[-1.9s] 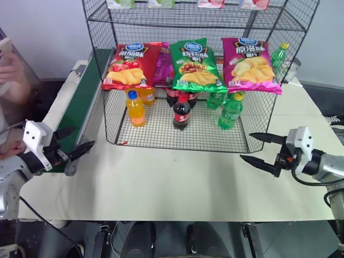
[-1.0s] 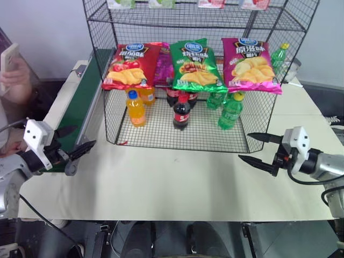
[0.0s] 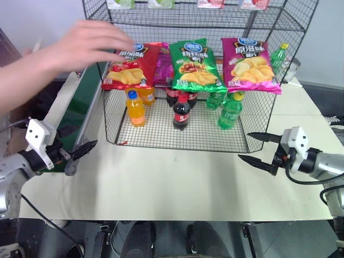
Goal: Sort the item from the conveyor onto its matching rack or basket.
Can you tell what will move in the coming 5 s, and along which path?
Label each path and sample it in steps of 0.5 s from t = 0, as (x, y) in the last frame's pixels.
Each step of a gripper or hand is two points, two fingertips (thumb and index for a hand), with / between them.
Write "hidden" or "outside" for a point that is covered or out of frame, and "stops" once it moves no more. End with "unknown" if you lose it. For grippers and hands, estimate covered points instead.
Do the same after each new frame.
green chip bag: (197, 66) (197, 66) (188, 72) (48, 61) (68, 26) (79, 35) (88, 55) (91, 71) (85, 82) (78, 94) (71, 106)
left gripper: (78, 126)/(98, 140) (82, 130)/(99, 144) (83, 131)/(99, 146) (82, 133)/(97, 146) (81, 135)/(96, 149) (79, 135)/(95, 149) (77, 135)/(94, 149) (72, 135)/(89, 151) (52, 138)/(72, 156) (33, 140)/(55, 162) (23, 149)/(44, 172)
right gripper: (247, 134)/(238, 155) (247, 134)/(237, 154) (245, 132)/(235, 153) (243, 133)/(234, 154) (239, 134)/(231, 156) (236, 133)/(229, 156) (234, 132)/(227, 154) (230, 132)/(223, 154) (215, 134)/(210, 158) (200, 136)/(197, 161) (188, 141)/(187, 167)
hand on the right: (125, 59)/(135, 44) (187, 51)/(190, 38) (161, 51)/(171, 52) (21, 26)/(28, 12) (39, 5)/(37, 3) (47, 19)/(47, 23) (53, 42)/(58, 49) (31, 72)/(40, 85) (29, 95)/(38, 103) (27, 119)/(35, 121) (26, 134)/(34, 132)
hand on the left: (27, 51)/(39, 52) (37, 51)/(54, 52) (33, 48)/(49, 49) outside (12, 26)/(26, 16) (13, 26)/(28, 17) (14, 27)/(30, 19) (16, 30)/(31, 25) (12, 35)/(20, 31) (8, 40)/(8, 38) (6, 42)/(2, 41)

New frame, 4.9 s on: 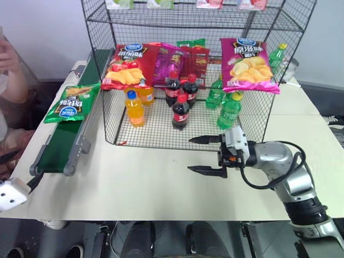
green chip bag: (73, 103) (67, 118) (59, 133) (50, 150) (45, 151) (79, 153) (113, 155) (136, 155) (150, 155) (160, 153) (163, 156)
left gripper: (22, 149)/(44, 171) (25, 152)/(46, 173) (29, 152)/(48, 174) (30, 150)/(49, 172) (37, 156)/(46, 159) (68, 150)/(76, 151) (99, 143)/(106, 143) (123, 136)/(129, 134) (139, 127)/(145, 125) (145, 127)/(150, 125) (141, 133)/(147, 133)
right gripper: (188, 141)/(187, 167) (188, 139)/(187, 165) (188, 138)/(187, 164) (190, 138)/(188, 163) (195, 133)/(192, 159) (194, 136)/(193, 158) (193, 138)/(195, 158) (191, 140)/(195, 158) (187, 144)/(193, 162) (183, 152)/(185, 175) (180, 160)/(180, 164)
hand on the left: (5, 42)/(1, 41) (9, 45)/(3, 43) (12, 47)/(6, 45) (15, 48)/(9, 47) (15, 48)/(10, 47) (14, 50)/(9, 50) stops

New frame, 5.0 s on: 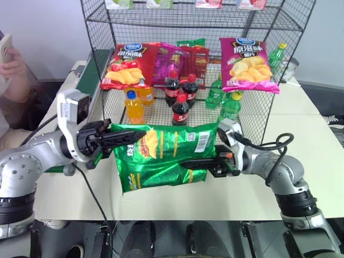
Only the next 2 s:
green chip bag: (163, 156) (175, 121) (190, 75) (190, 65) (188, 64)
left gripper: (141, 133)/(147, 133) (109, 119)/(116, 132) (108, 115)/(119, 130) (105, 112)/(120, 128) (105, 113)/(121, 128)
right gripper: (180, 160)/(180, 164) (190, 128)/(191, 133) (203, 81)/(205, 79) (198, 72)/(199, 69) (196, 70)/(197, 66)
hand on the left: (13, 51)/(8, 51) (12, 49)/(6, 49) (11, 49)/(5, 48) (9, 49)/(3, 49) (5, 52)/(1, 52)

